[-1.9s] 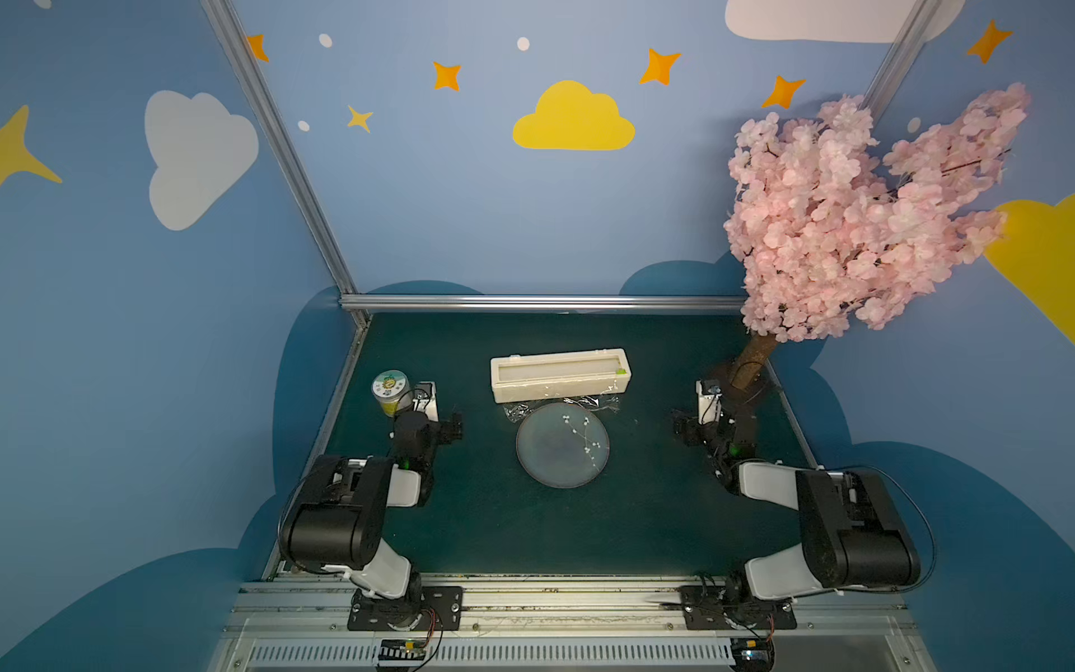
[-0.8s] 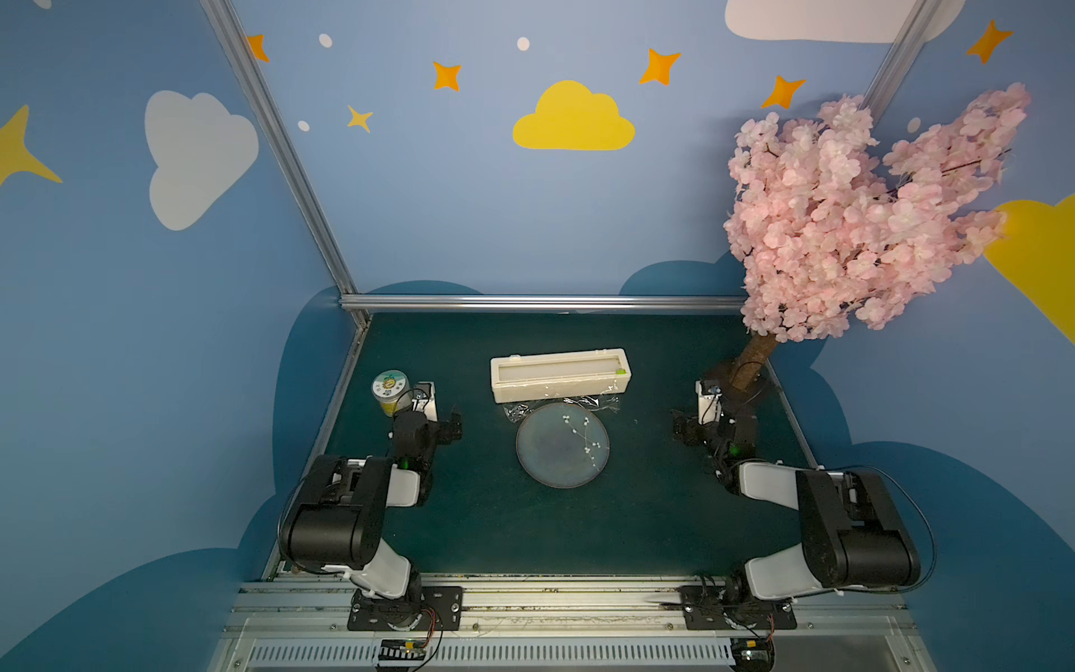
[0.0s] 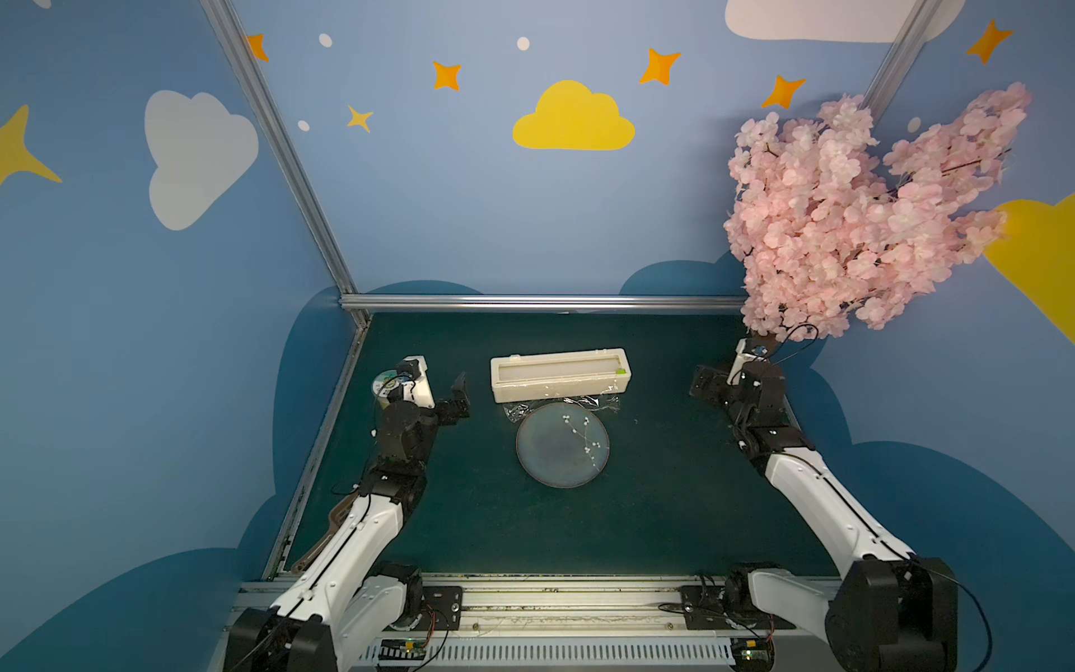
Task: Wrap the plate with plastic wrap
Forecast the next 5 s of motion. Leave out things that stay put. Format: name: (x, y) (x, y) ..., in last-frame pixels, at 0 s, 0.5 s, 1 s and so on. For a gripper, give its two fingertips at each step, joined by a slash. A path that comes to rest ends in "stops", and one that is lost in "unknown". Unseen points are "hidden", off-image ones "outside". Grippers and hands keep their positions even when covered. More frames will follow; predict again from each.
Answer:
robot's left gripper: (415, 378)/(459, 374) (438, 435)/(465, 417) (485, 409)/(509, 393) (497, 391)/(519, 375) (487, 399)/(506, 384) (495, 417)/(507, 406) (504, 404)/(516, 396) (508, 403)/(510, 402) (506, 403)/(506, 403) (492, 405)/(508, 395) (502, 395)/(516, 387)
robot's right gripper: (702, 368)/(742, 379) (673, 395)/(702, 411) (617, 394)/(637, 406) (602, 377)/(619, 388) (604, 382)/(622, 390) (603, 402)/(617, 406) (596, 406)/(611, 409) (598, 404)/(615, 407) (605, 396)/(607, 396) stops

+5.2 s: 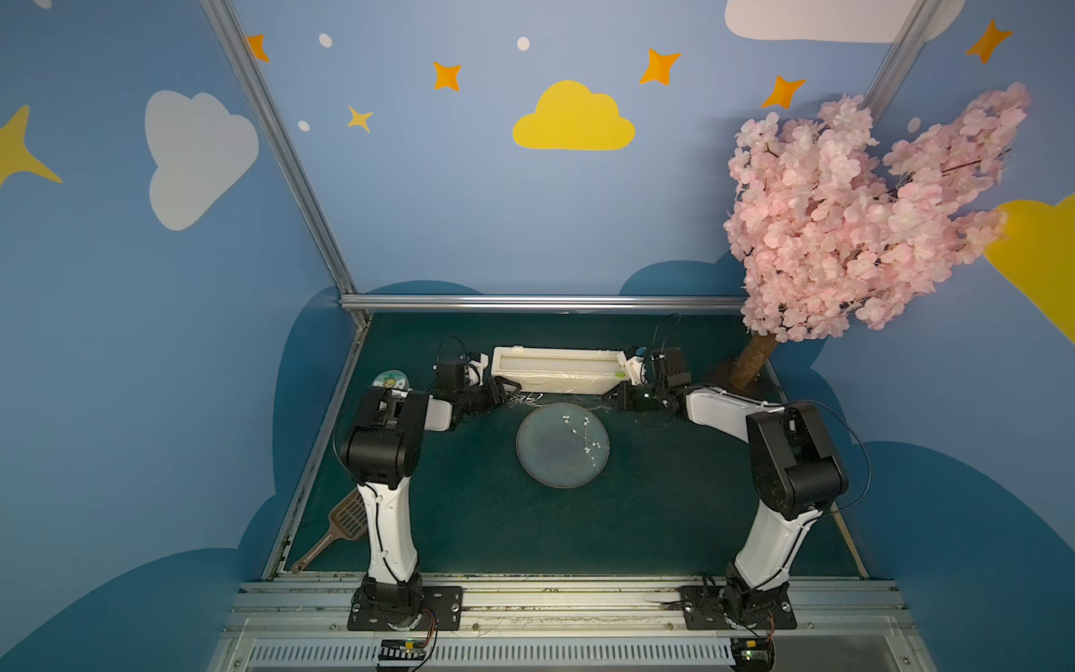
clear plastic wrap: (558, 398) (558, 396) (559, 365) (560, 348) (562, 349) (566, 405) (567, 433) (569, 447) stops
robot's left gripper: (505, 394)/(519, 387) (514, 390)/(514, 390) (511, 341)/(511, 341) (508, 320)/(508, 320) (501, 318)/(501, 318) (504, 401)/(504, 401) (509, 457)/(509, 457) (511, 473)/(511, 473) (507, 482)/(507, 482) (508, 484)/(508, 484) (511, 473)/(511, 473)
robot's right gripper: (602, 397)/(602, 397) (602, 391)/(602, 391) (608, 348)/(608, 348) (613, 329)/(613, 329) (621, 326)/(621, 326) (625, 410)/(625, 410) (626, 453)/(626, 453) (628, 477)/(628, 477) (624, 482)/(624, 482) (620, 479)/(620, 479) (621, 466)/(621, 466)

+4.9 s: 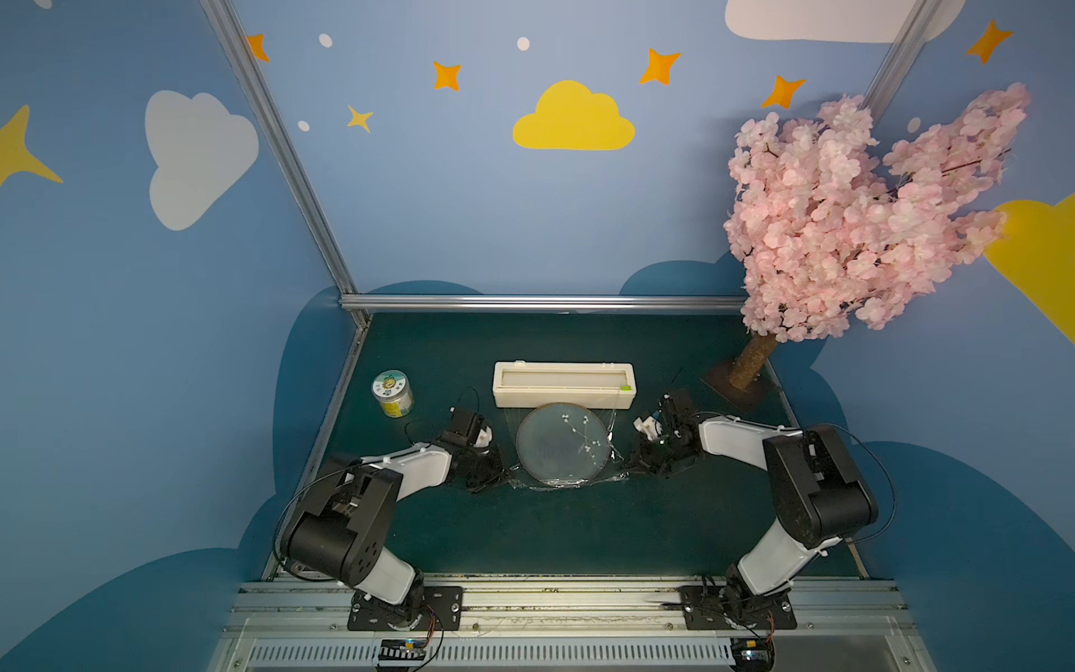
robot's left gripper: (510, 475)/(510, 475) (518, 465)/(518, 465) (500, 468)/(511, 462) (498, 466)/(512, 456) (518, 476)/(529, 465) (529, 469)/(538, 460) (523, 463)/(537, 450) (525, 465)/(537, 452) (535, 458)/(539, 454) (537, 460)/(539, 457) (541, 472)/(544, 468)
robot's right gripper: (623, 467)/(623, 467) (611, 457)/(611, 457) (618, 455)/(624, 461) (619, 455)/(631, 465) (594, 460)/(605, 470) (586, 455)/(588, 459) (587, 451)/(588, 453) (586, 449)/(587, 451) (584, 449)/(585, 451) (584, 451)/(585, 453) (589, 462)/(591, 464)

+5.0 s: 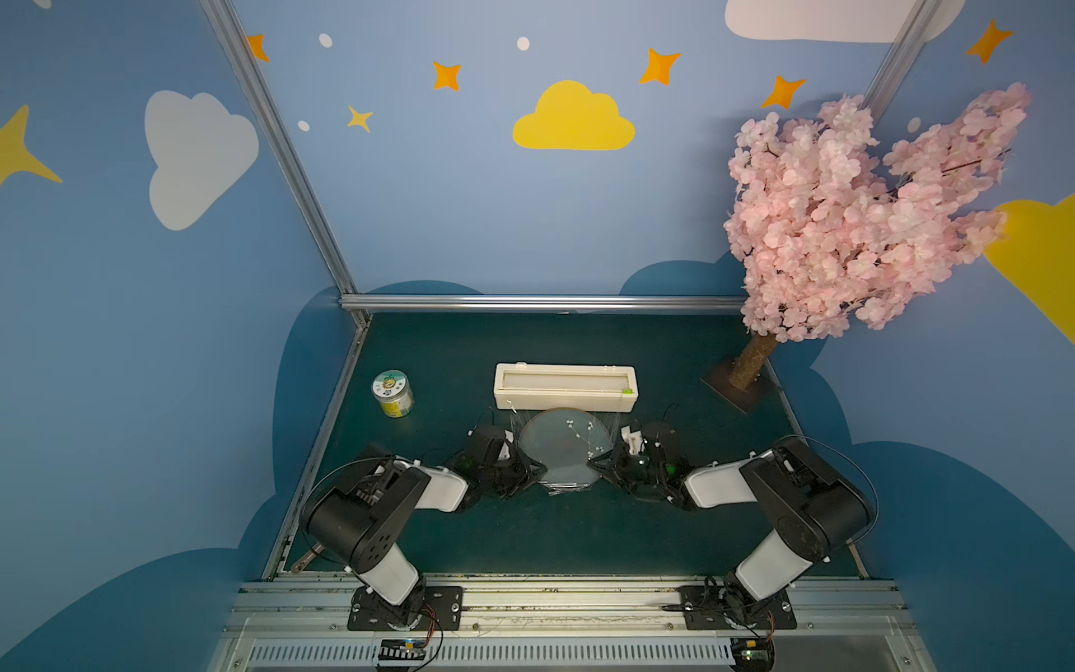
robot's left gripper: (541, 473)/(545, 469) (525, 480)/(543, 469) (493, 420)/(512, 407) (496, 430)/(510, 420) (506, 441)/(516, 433) (510, 444)/(520, 437) (510, 444)/(519, 437) (510, 449)/(522, 441) (485, 406)/(504, 390) (489, 380)/(504, 364) (493, 384)/(507, 368)
robot's right gripper: (589, 462)/(591, 465) (605, 457)/(619, 468) (626, 406)/(642, 417) (609, 456)/(616, 459) (615, 464)/(615, 464) (620, 468)/(620, 468) (613, 463)/(613, 463) (610, 454)/(617, 459) (632, 418)/(649, 425) (618, 382)/(637, 386) (613, 384)/(632, 388)

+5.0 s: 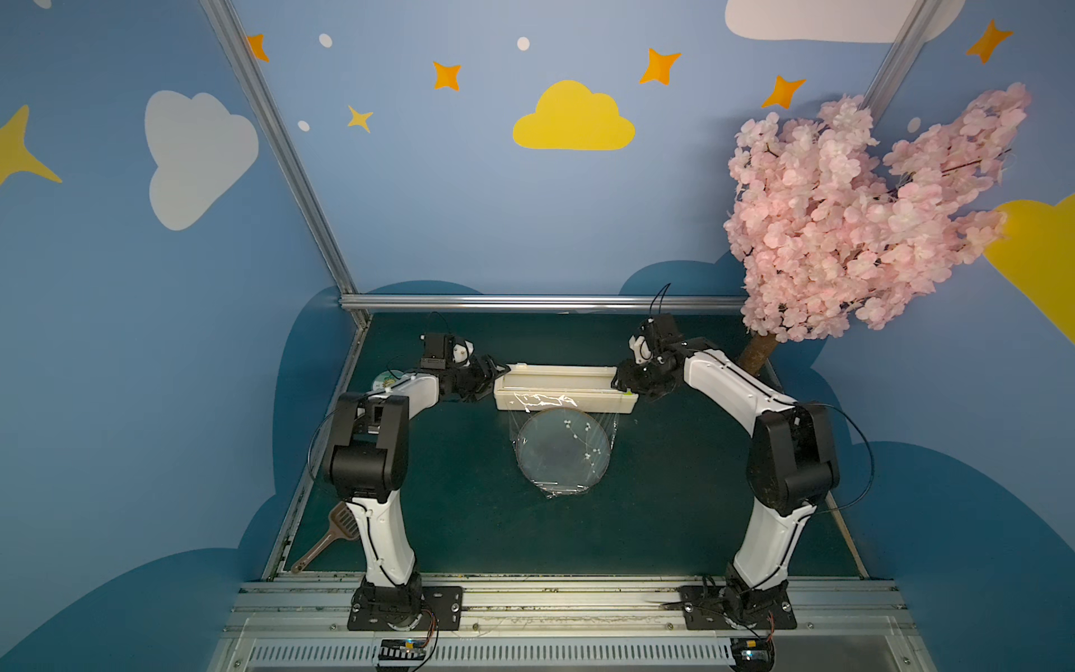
green slide cutter: (625, 395) (617, 395) (609, 395) (593, 393) (555, 392) (546, 391) (545, 392) (544, 393) (538, 393) (514, 393) (506, 393)
robot's left gripper: (493, 384)/(507, 368) (495, 379)/(508, 364) (495, 378)/(509, 363) (495, 378)/(509, 364) (500, 381)/(515, 367) (508, 373)/(532, 367) (528, 382)/(552, 385) (524, 382)/(546, 387) (520, 384)/(540, 388) (489, 386)/(508, 387) (485, 389)/(502, 388)
robot's right gripper: (613, 384)/(632, 388) (612, 387)/(630, 391) (596, 387)/(615, 390) (575, 386)/(594, 389) (529, 387)/(547, 389) (567, 369)/(584, 373) (618, 386)/(638, 390) (623, 390)/(644, 392) stops

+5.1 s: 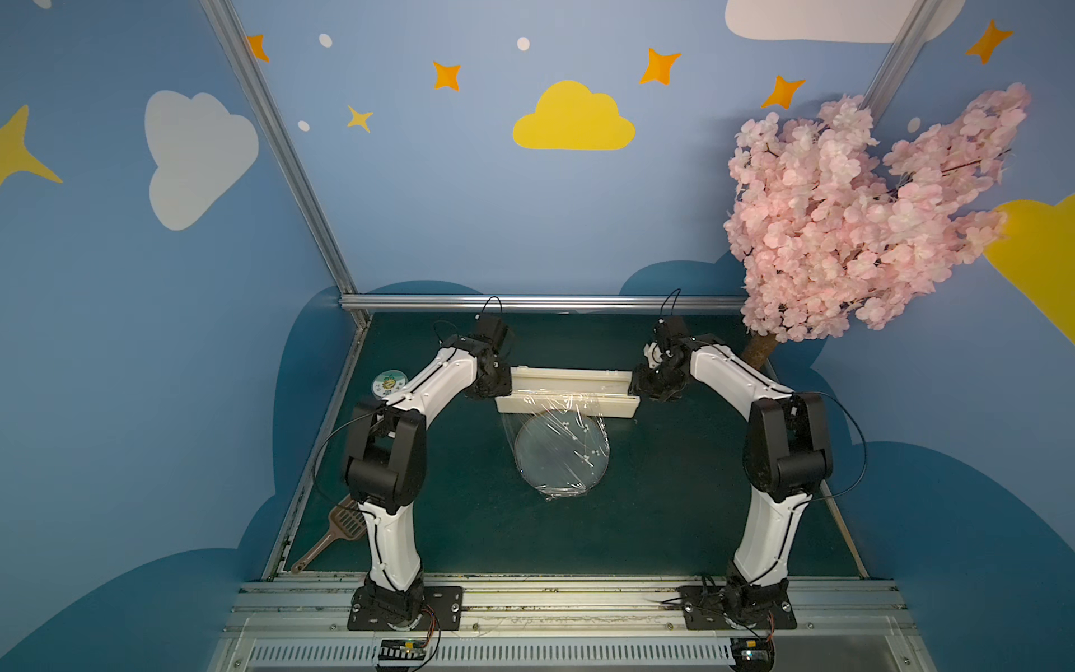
robot's left gripper: (483, 390)/(501, 388) (482, 404)/(503, 397) (483, 395)/(504, 389) (492, 390)/(503, 387) (496, 381)/(506, 377) (496, 365)/(509, 360) (492, 399)/(508, 392) (502, 417)/(515, 409) (511, 407)/(515, 405) (513, 404)/(513, 404) (514, 399)/(514, 399)
robot's right gripper: (631, 392)/(650, 395) (614, 405)/(632, 410) (603, 409)/(621, 413) (605, 410)/(623, 414) (599, 392)/(616, 397) (593, 377)/(610, 381) (601, 397)/(616, 400) (585, 412)/(595, 413) (589, 405)/(589, 405) (600, 405)/(600, 405) (605, 398)/(605, 398)

